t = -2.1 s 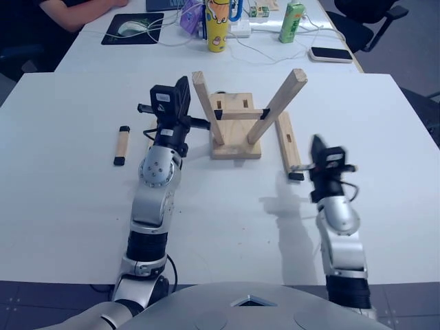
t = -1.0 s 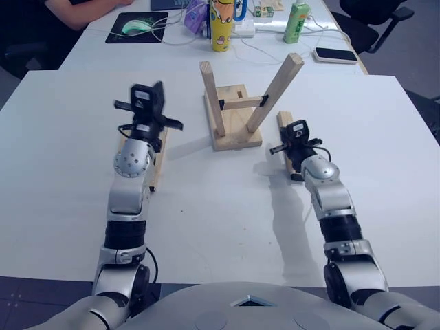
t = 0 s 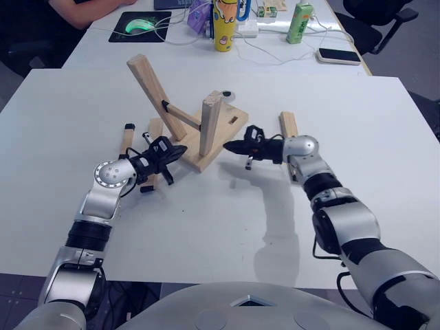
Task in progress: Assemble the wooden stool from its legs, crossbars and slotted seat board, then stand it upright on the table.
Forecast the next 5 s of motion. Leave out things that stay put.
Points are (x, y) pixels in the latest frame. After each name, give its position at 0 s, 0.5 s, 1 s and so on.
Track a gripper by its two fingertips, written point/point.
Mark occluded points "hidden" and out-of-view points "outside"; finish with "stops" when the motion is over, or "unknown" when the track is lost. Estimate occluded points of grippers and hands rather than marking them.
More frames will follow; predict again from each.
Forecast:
wooden stool seat with two legs attached: (198, 124) (196, 124) (195, 124) (195, 123) (197, 120) (193, 117) (186, 114) (186, 114) (186, 114) (186, 114) (200, 119)
left gripper: (186, 146)/(187, 148) (196, 160)/(198, 162) (205, 171)/(207, 173) (206, 173)/(207, 176) (203, 169)/(204, 171) (200, 160)/(202, 162) (212, 144)/(214, 146) (185, 146)/(193, 156) (179, 131)/(191, 141) (182, 131)/(189, 137) (188, 131)/(193, 140)
right gripper: (223, 146)/(224, 144) (233, 133)/(234, 131) (237, 125)/(238, 122) (222, 131)/(223, 128) (227, 132)/(227, 128) (231, 142)/(231, 139) (229, 129)/(230, 126) (236, 142)/(238, 139) (233, 146)/(234, 143) (232, 146)/(233, 144) (251, 127)/(252, 124)

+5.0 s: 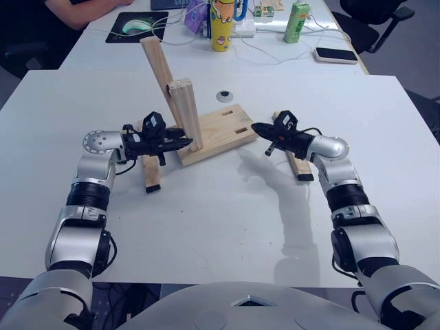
wooden stool seat with two legs attached: (200, 119) (212, 131) (210, 140) (208, 149) (211, 140) (228, 129) stops
left gripper: (188, 131)/(193, 140) (200, 148)/(203, 161) (202, 165)/(207, 180) (204, 183)/(210, 199) (198, 166)/(204, 182) (199, 141)/(205, 156) (148, 136)/(167, 142) (97, 132)/(129, 127) (95, 136)/(123, 132) (105, 143)/(125, 140) (115, 151)/(126, 149)
right gripper: (251, 127)/(252, 124) (248, 144)/(248, 140) (248, 160)/(248, 157) (247, 176)/(248, 173) (267, 145)/(268, 142) (257, 153)/(258, 150) (261, 139)/(262, 136) (264, 125)/(266, 123) (260, 123)/(264, 121) (254, 125)/(261, 122) (247, 126)/(258, 122)

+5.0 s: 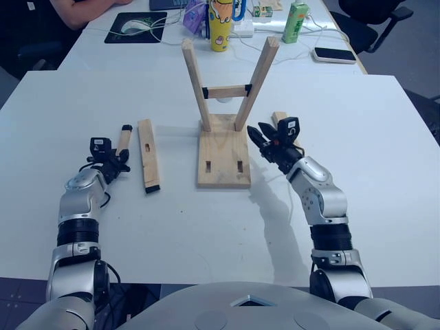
short wooden crossbar with black ends: (124, 144) (153, 141) (183, 139) (212, 136) (216, 138) (237, 135) (285, 124) (312, 119) (308, 124) (302, 122) (298, 123)
left gripper: (115, 151)/(126, 149) (144, 147)/(155, 149) (173, 144)/(183, 149) (202, 141)/(212, 149) (206, 142)/(216, 151) (200, 138)/(213, 147) (181, 126)/(202, 135) (169, 118)/(195, 127) stops
right gripper: (247, 126)/(258, 122) (239, 122)/(248, 118) (231, 118)/(238, 113) (222, 114)/(228, 108) (226, 115)/(233, 110) (248, 112)/(256, 107) (298, 100)/(307, 95) (326, 97)/(335, 92) (320, 103)/(329, 99) (309, 104)/(318, 100) (299, 111)/(311, 108)

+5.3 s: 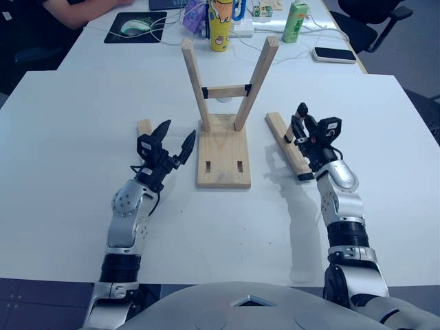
left gripper: (170, 120)/(195, 130) (172, 129)/(196, 137) (174, 128)/(198, 136) (175, 127)/(199, 135) (177, 126)/(201, 135) (175, 126)/(199, 134) (178, 128)/(202, 136) (181, 130)/(205, 138) (180, 132)/(204, 140) (176, 133)/(199, 141) (176, 132)/(199, 141)
right gripper: (292, 115)/(306, 113) (319, 12)/(328, 10) (312, 39)/(317, 39) (298, 69)/(302, 69) (314, 24)/(318, 23) (314, 65)/(318, 64) (320, 45)/(324, 44) (326, 25)/(330, 24) (320, 70)/(329, 68) (296, 154)/(314, 149) (284, 155)/(302, 149)

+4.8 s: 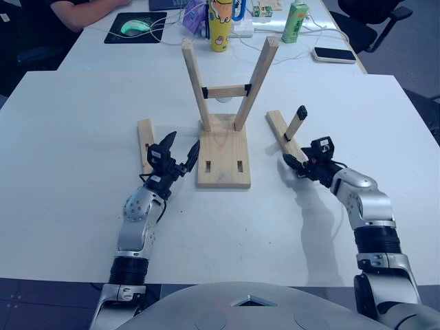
short wooden crossbar with black ends: (296, 123) (297, 123) (286, 115) (275, 106) (266, 100) (262, 103) (246, 104) (201, 83) (210, 61) (230, 103) (234, 114)
slotted wooden leg with black tip: (289, 144) (286, 144) (264, 139) (242, 133) (224, 130) (222, 133) (209, 131) (168, 109) (171, 85) (194, 113) (197, 119)
left gripper: (176, 131)/(199, 140) (177, 134)/(199, 142) (188, 126)/(205, 130) (199, 118)/(210, 118) (208, 114)/(214, 111) (207, 123)/(214, 121) (194, 120)/(199, 119) (154, 102)/(160, 100) (159, 78)/(168, 78) (183, 100)/(197, 113) (189, 104)/(201, 122)
right gripper: (283, 154)/(301, 148) (285, 157)/(302, 151) (271, 158)/(284, 150) (256, 159)/(266, 149) (244, 160)/(251, 148) (242, 162)/(249, 150) (243, 167)/(249, 152) (246, 176)/(256, 154) (239, 179)/(250, 153) (242, 154)/(257, 143) (234, 165)/(240, 160)

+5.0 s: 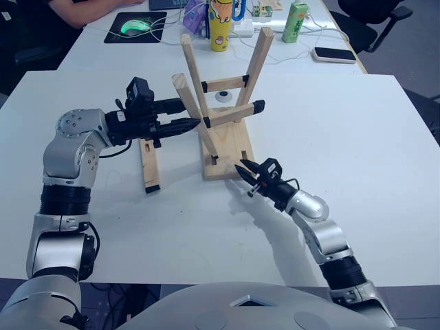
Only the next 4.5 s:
short wooden crossbar with black ends: (234, 114) (234, 117) (234, 118) (237, 120) (239, 122) (239, 126) (236, 129) (237, 131) (238, 132) (234, 132)
slotted wooden leg with black tip: (197, 119) (197, 120) (199, 121) (202, 121) (204, 122) (204, 128) (201, 131) stops
left gripper: (189, 104)/(201, 122) (190, 105)/(201, 122) (192, 106)/(203, 124) (195, 106)/(206, 125) (198, 107)/(208, 126) (197, 112)/(208, 131) (195, 117)/(204, 135) (181, 130)/(190, 153) (133, 36)/(156, 49) (220, 54)/(229, 58)
right gripper: (234, 165)/(240, 160) (229, 183)/(232, 178) (233, 177)/(236, 173) (231, 167)/(235, 164) (229, 157)/(234, 155) (228, 157)/(233, 155) (226, 159)/(230, 156) (224, 159)/(228, 156) stops

